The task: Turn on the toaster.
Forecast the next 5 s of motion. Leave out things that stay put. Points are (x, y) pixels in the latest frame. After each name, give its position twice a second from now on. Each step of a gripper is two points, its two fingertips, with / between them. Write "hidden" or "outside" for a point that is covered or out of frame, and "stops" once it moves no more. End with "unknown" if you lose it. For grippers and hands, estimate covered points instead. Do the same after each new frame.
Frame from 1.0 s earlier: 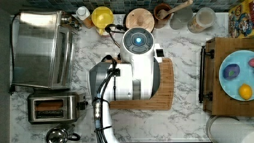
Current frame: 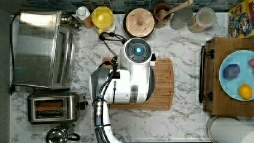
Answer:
gripper: (124, 71)/(121, 70) (112, 86)/(108, 84) (94, 93)/(90, 92) (82, 99)/(78, 99) (81, 102)/(78, 102) (82, 108)/(78, 109) (79, 113)/(75, 114) (82, 110)/(79, 110) (85, 108)/(82, 108) (86, 106)/(83, 106) (87, 104)/(83, 104)

